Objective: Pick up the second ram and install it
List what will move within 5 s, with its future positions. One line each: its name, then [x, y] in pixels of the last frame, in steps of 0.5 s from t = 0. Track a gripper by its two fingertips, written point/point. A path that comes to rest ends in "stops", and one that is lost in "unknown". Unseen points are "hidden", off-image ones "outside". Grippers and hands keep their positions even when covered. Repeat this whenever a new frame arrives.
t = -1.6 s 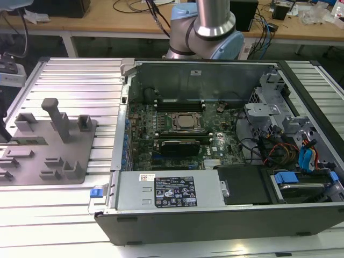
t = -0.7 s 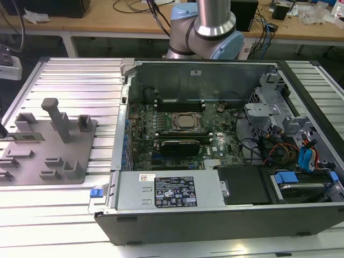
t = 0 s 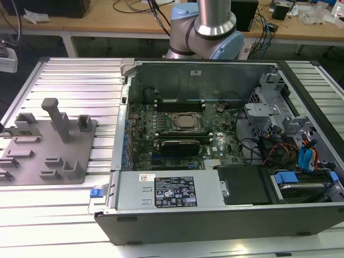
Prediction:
green RAM stick: [6, 132] [3, 128] [1, 124] [1, 120] [0, 115] [0, 111] [0, 108] [0, 104] [0, 99] [0, 95] [0, 93]

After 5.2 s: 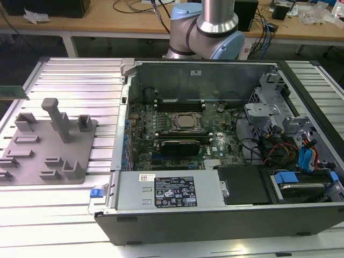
green RAM stick: [0, 92] [0, 92] [0, 92] [0, 92] [5, 92] [12, 92] [19, 92] [30, 92] [41, 92] [52, 92] [62, 92]
gripper: outside outside outside outside outside outside [9, 101]/[9, 101] [18, 101]/[18, 101] [26, 100]/[26, 100] [39, 100]/[39, 100] [50, 100]/[50, 100]

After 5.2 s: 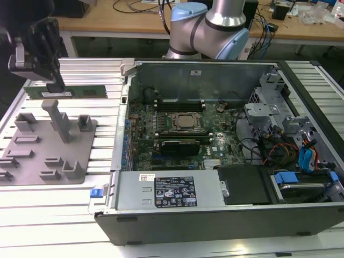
green RAM stick: [66, 92] [80, 92] [95, 92] [108, 92] [118, 92] [128, 92] [142, 92] [158, 92] [174, 93] [184, 94] [188, 95]
gripper: [54, 100]/[54, 100] [69, 100]/[69, 100] [84, 100]/[84, 100] [96, 100]/[96, 100] [107, 100]/[107, 100] [116, 100]/[116, 100] [129, 100]/[129, 100] [147, 99]/[147, 99] [165, 100]/[165, 100] [177, 100]/[177, 100] [181, 102]/[181, 102]

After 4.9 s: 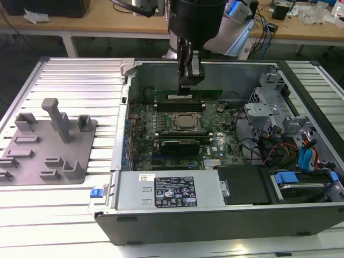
green RAM stick: [188, 95] [190, 96] [191, 96] [190, 97] [189, 101] [189, 105] [189, 109] [189, 109] [189, 109] [189, 111] [189, 112]
gripper: [181, 101]/[181, 101] [182, 102]/[182, 102] [183, 102]/[183, 102] [183, 102]/[183, 102] [182, 105]/[182, 105] [182, 111]/[182, 111] [182, 115]/[182, 115] [182, 115]/[182, 115] [182, 115]/[182, 115] [182, 116]/[182, 116] [182, 118]/[182, 118]

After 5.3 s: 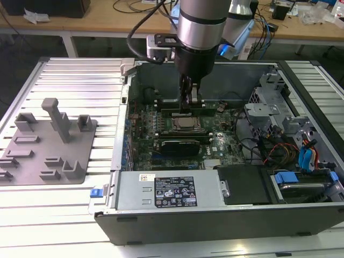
green RAM stick: [189, 113] [188, 117] [188, 120] [187, 123] [187, 126] [186, 127] [186, 128] stops
gripper: [181, 119]/[181, 119] [181, 123]/[181, 123] [180, 126]/[180, 126] [180, 129]/[180, 129] [180, 132]/[180, 132] [179, 133]/[179, 133] [179, 135]/[179, 135] [179, 135]/[179, 135] stops

